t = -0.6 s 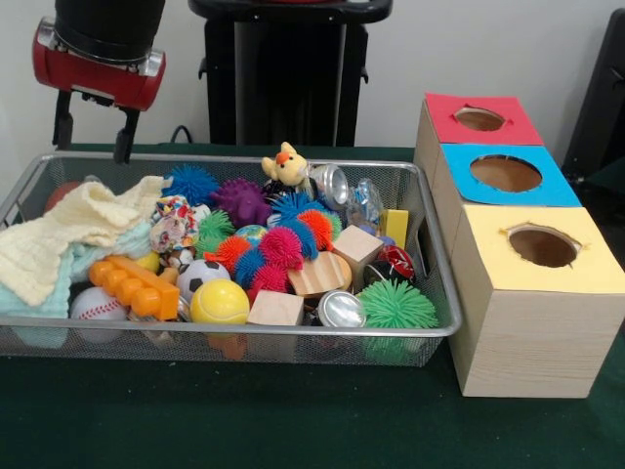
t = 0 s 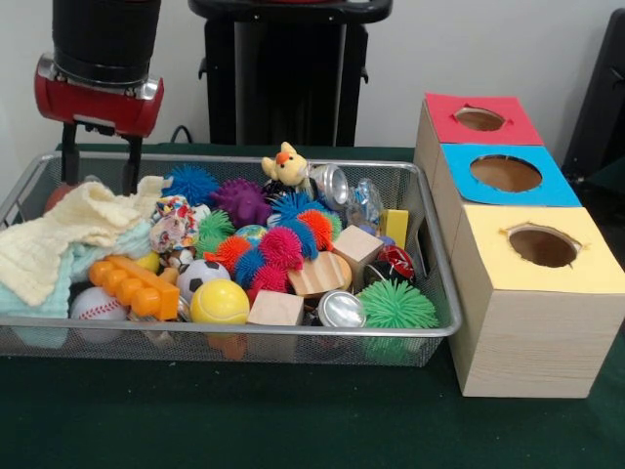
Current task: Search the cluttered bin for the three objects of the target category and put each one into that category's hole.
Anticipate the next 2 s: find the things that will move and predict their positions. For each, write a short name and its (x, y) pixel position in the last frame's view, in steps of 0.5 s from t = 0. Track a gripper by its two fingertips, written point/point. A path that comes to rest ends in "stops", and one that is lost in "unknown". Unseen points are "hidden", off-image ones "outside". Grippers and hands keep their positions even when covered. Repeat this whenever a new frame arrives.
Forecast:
gripper: (112, 191)/(69, 184) (142, 215)/(102, 211) (181, 215)/(143, 213) (196, 213)/(160, 212) (199, 225)/(165, 225)

